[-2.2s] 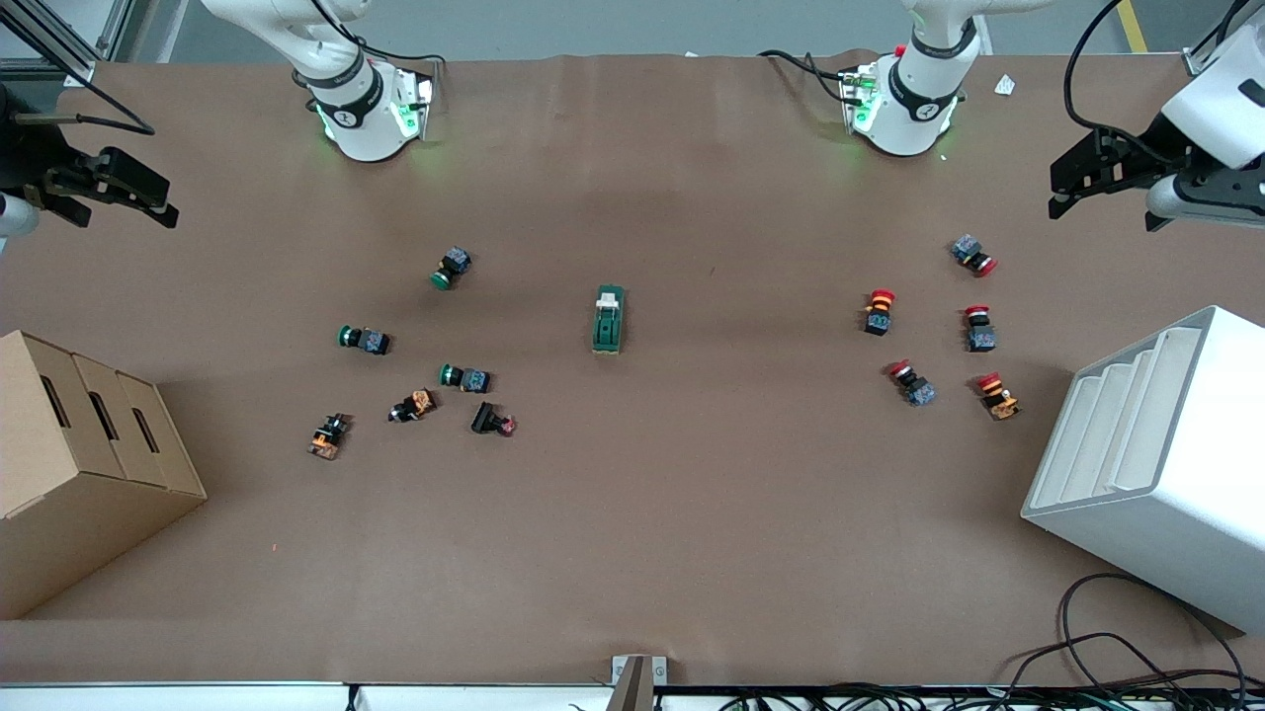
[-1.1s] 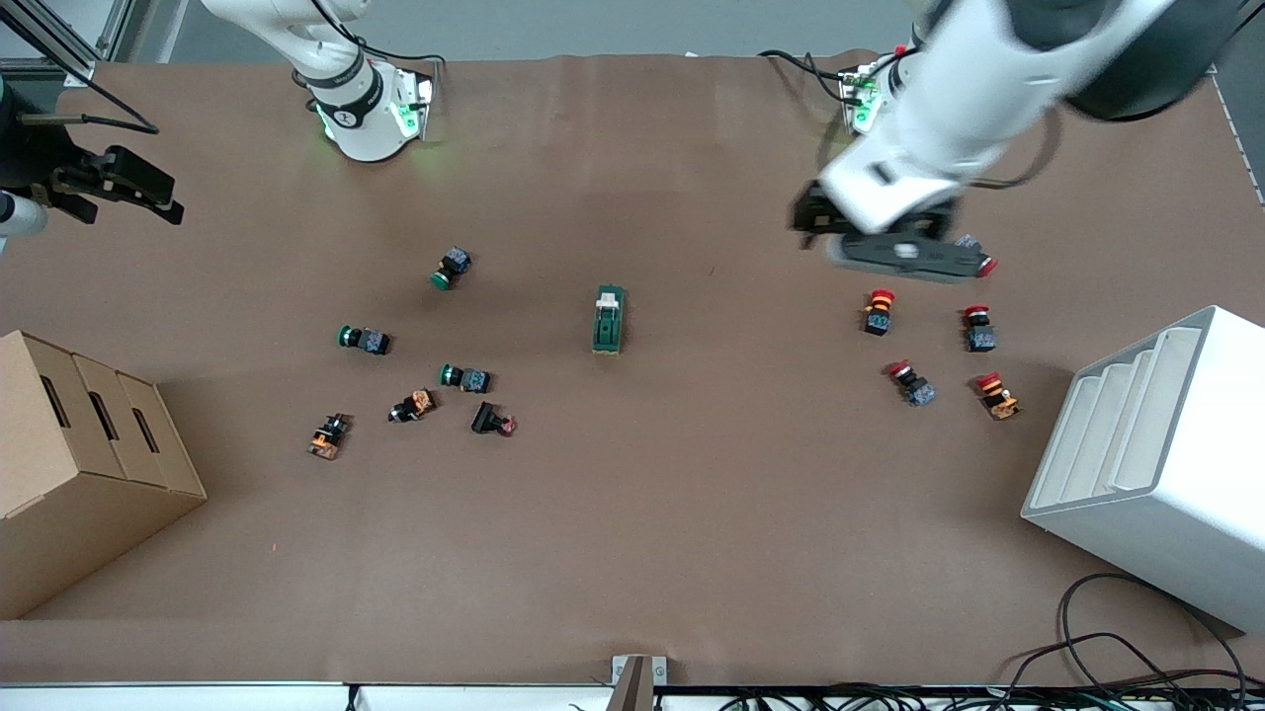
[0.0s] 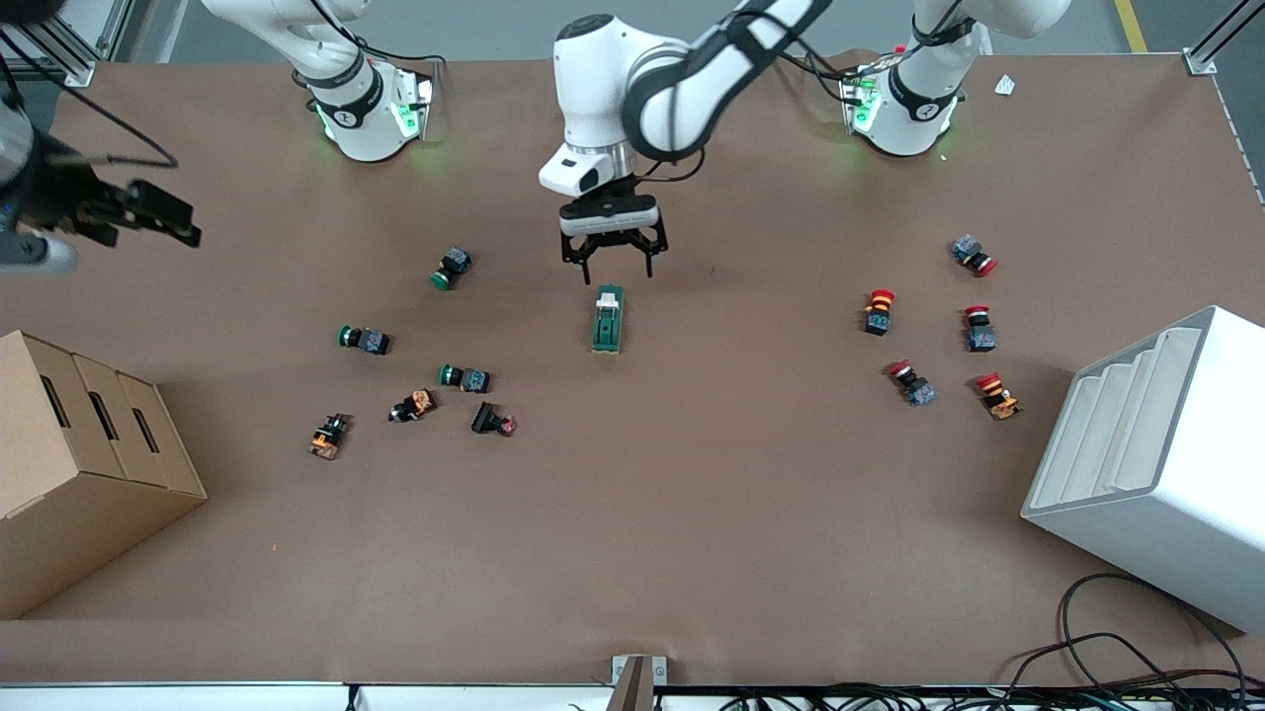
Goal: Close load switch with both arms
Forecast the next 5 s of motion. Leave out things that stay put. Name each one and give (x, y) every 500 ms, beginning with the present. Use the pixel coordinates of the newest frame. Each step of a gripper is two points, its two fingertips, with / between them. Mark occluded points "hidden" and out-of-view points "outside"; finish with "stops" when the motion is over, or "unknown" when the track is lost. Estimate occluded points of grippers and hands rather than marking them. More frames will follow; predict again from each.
robot's left gripper: (588, 282)/(645, 275) (578, 292)/(629, 287) (586, 307)/(634, 305) stops
robot's right gripper: (119, 240)/(196, 239) (159, 314)/(231, 311) (257, 285)/(323, 306) (371, 267)/(428, 297) (457, 273)/(508, 305) (528, 289)/(574, 321) (577, 294)/(620, 320) (583, 293)/(625, 319) (593, 294)/(633, 320) stops

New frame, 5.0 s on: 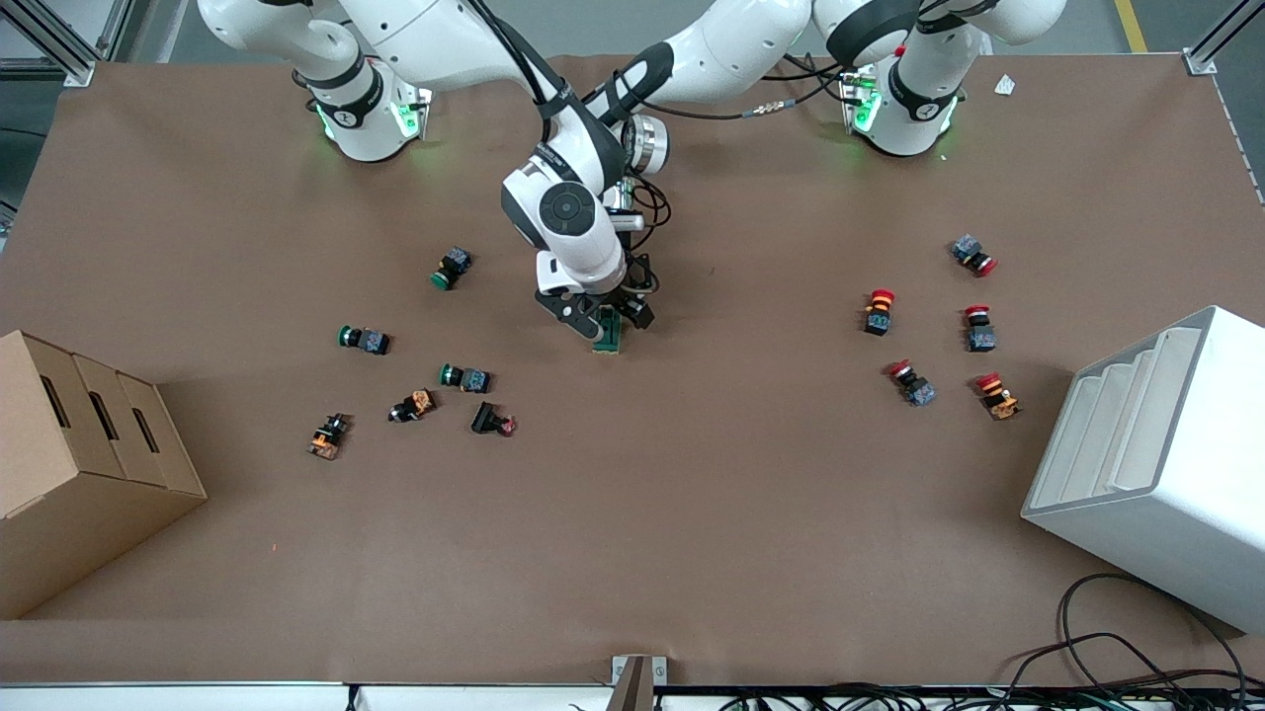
robot's right gripper: (601, 296)/(639, 322) (603, 296)/(639, 324) (602, 303)/(639, 334) (600, 305)/(640, 334) (602, 313)/(641, 342) (602, 316)/(642, 345) (603, 325)/(643, 354) (611, 334)/(651, 362) (608, 339)/(649, 366) (603, 343)/(644, 369) (602, 348)/(644, 373)

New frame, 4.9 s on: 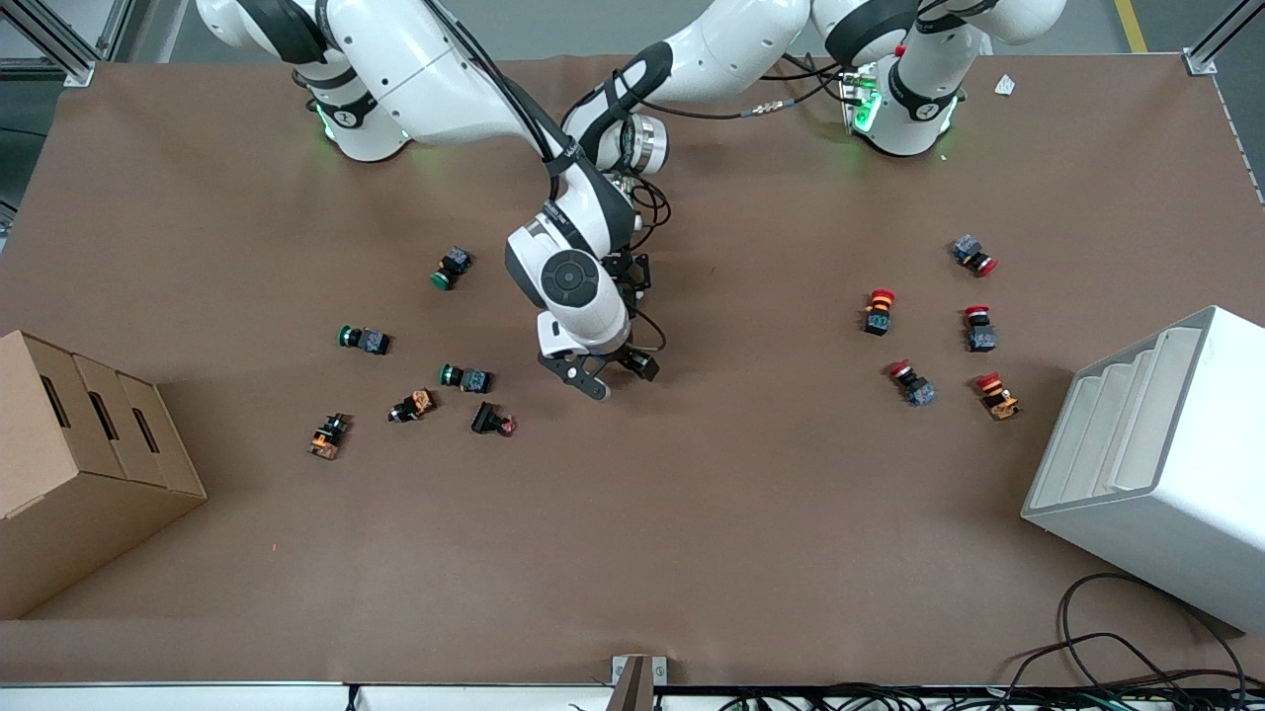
robot's left gripper: (584, 313)/(632, 314) (583, 314)/(630, 314) (584, 313)/(632, 311) (582, 318)/(631, 312) (575, 343)/(631, 329) (655, 378)/(717, 354) (823, 406)/(898, 385) (998, 365)/(1080, 354) (1046, 261)/(1130, 260) (1040, 221)/(1124, 221) (1044, 222)/(1129, 226)
robot's right gripper: (602, 347)/(644, 372) (592, 360)/(634, 384) (524, 371)/(573, 391) (362, 394)/(422, 400) (205, 373)/(273, 374) (158, 336)/(231, 332) (134, 333)/(209, 329) (112, 325)/(191, 320) (88, 284)/(170, 280) (87, 254)/(169, 250) (71, 217)/(155, 213)

